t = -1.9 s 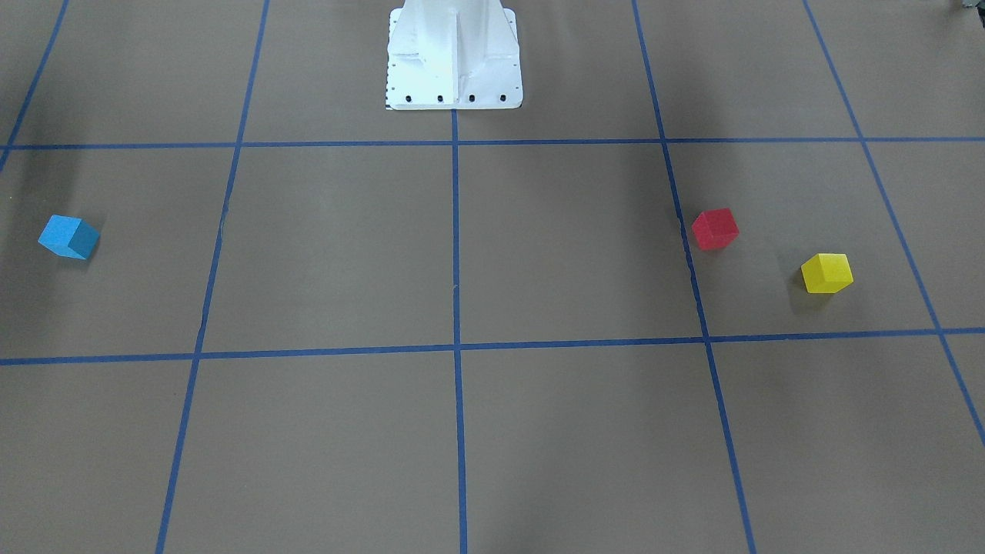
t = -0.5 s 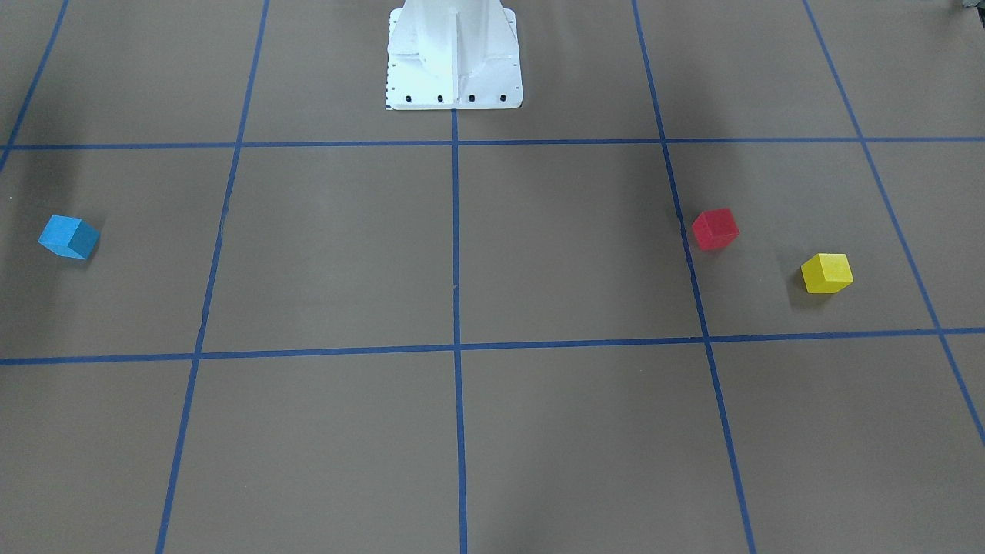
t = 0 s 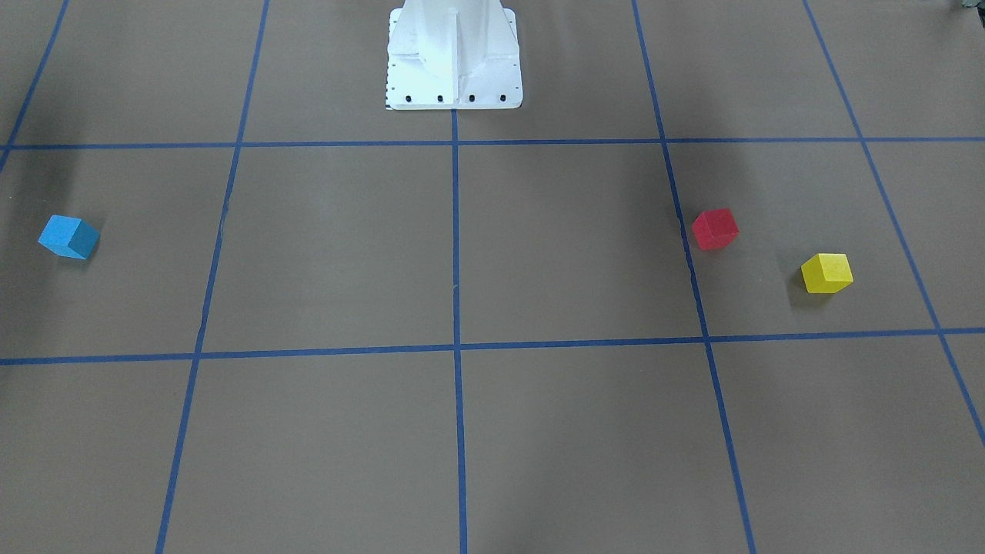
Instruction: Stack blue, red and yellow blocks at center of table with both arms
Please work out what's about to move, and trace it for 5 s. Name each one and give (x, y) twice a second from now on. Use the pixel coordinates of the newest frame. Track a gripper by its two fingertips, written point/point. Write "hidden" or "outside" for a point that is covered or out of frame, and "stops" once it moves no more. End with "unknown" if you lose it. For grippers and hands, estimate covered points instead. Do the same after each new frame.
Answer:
blue block: (69, 237) (69, 237) (69, 237) (71, 238) (76, 240) (81, 242) (172, 275) (287, 294) (376, 287) (456, 280) (456, 280)
robot's right gripper: outside outside (54, 241)/outside (79, 236)/(24, 233) (90, 237)/(37, 235) (104, 247)/(72, 248) (221, 289)/(187, 298) (379, 296)/(347, 302) (468, 283)/(438, 286) (471, 280)/(441, 283) (479, 279)/(425, 283)

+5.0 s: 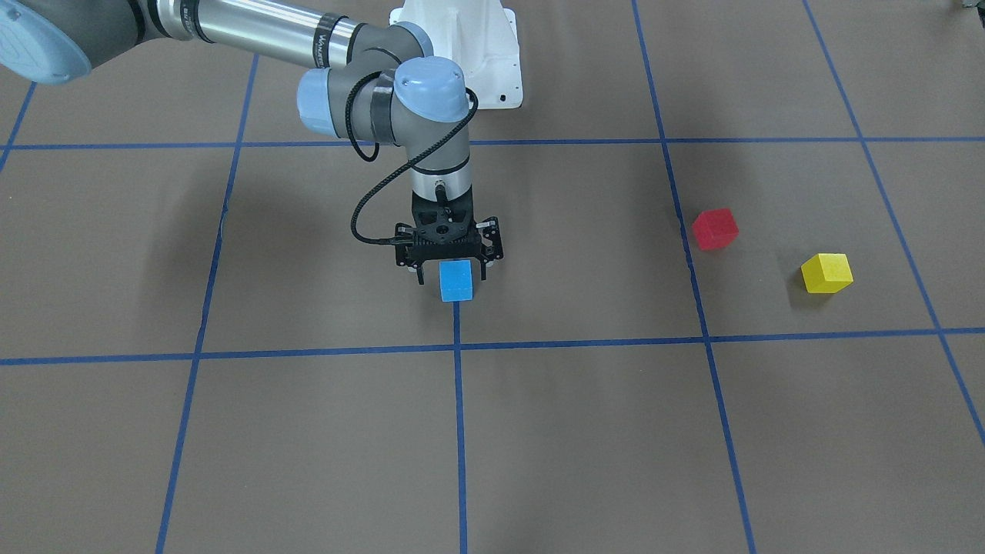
red block: (714, 229) (714, 229) (714, 229) (714, 229) (714, 229) (712, 228) (710, 227) (656, 234) (555, 247) (496, 257) (461, 264)
robot's left gripper: outside outside (963, 223)/(898, 205) (808, 232)/(753, 225) (756, 230)/(704, 226) (745, 236)/(695, 232) (727, 239)/(695, 236) (692, 237)/(661, 233) (585, 250)/(551, 247) (486, 267)/(452, 266) (471, 275)/(438, 274)
robot's right gripper: (480, 279)/(426, 283) (391, 320)/(319, 326) (80, 363)/outside outside outside outside outside outside outside outside outside

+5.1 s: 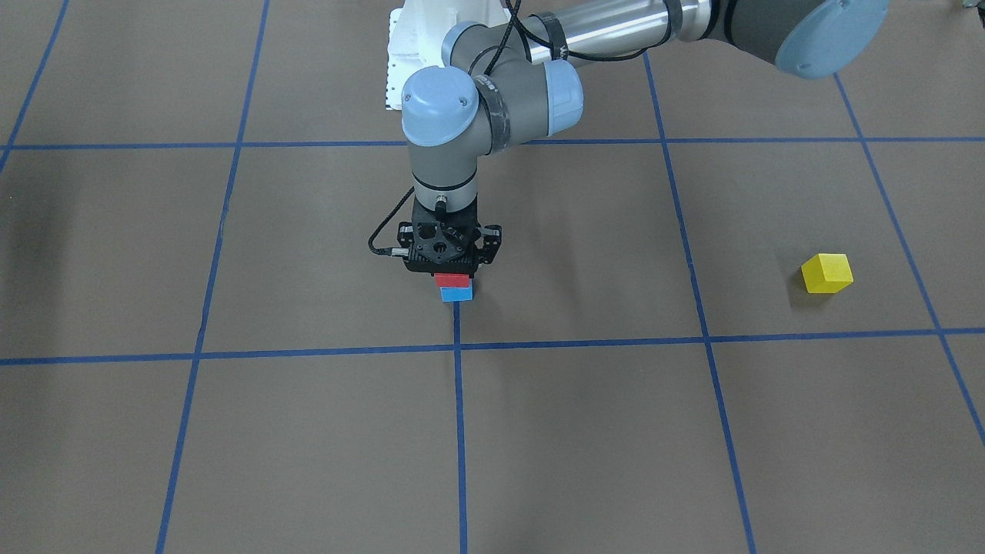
robot's left gripper: (470, 275)/(437, 274) (470, 274)/(438, 273) (471, 274)/(438, 274) (471, 274)/(439, 274) (474, 275)/(441, 275) (473, 275)/(440, 275) (481, 272)/(430, 271) (508, 259)/(448, 254) (722, 250)/(657, 234) (888, 247)/(823, 232) (904, 271)/(847, 262)

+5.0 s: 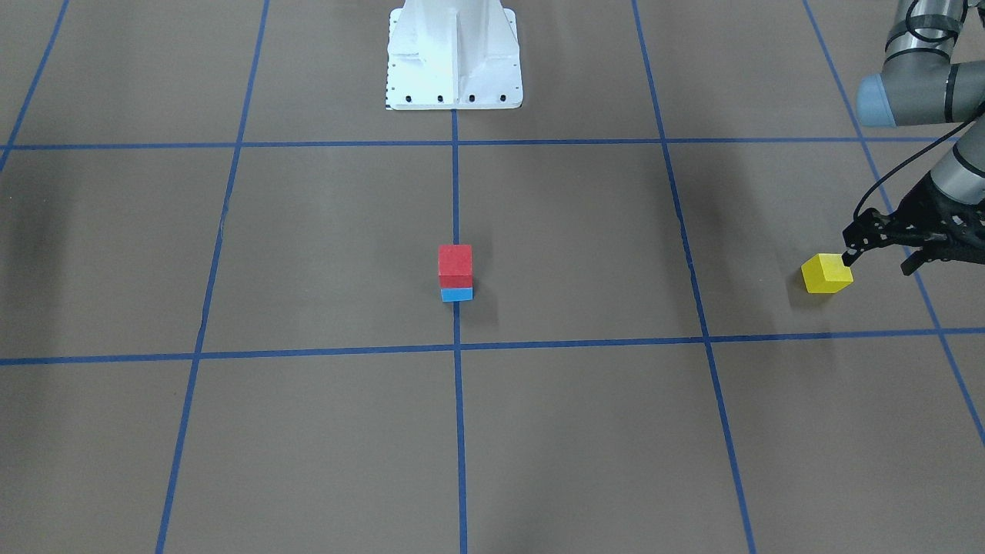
yellow block: (827, 272) (827, 272) (824, 272) (817, 271) (758, 266) (645, 255) (531, 245) (463, 242) (448, 244) stops
robot's left gripper: (904, 271)/(847, 261) (881, 280)/(829, 274) (857, 278)/(806, 275) (835, 282)/(805, 278) (794, 276)/(760, 272) (637, 254)/(601, 253) (507, 249)/(472, 248) (472, 249)/(437, 248) (467, 255)/(433, 253) stops

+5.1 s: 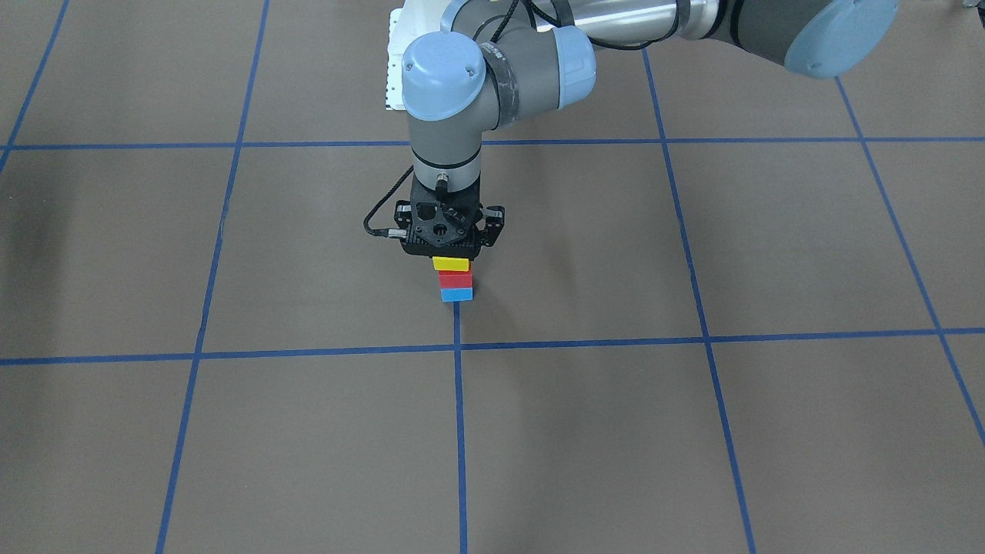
robot's left gripper: (469, 257)/(435, 255) (470, 260)/(436, 258) (471, 261)/(433, 258) (486, 260)/(426, 256) (592, 247)/(526, 239) (869, 234)/(789, 213) outside outside outside outside outside

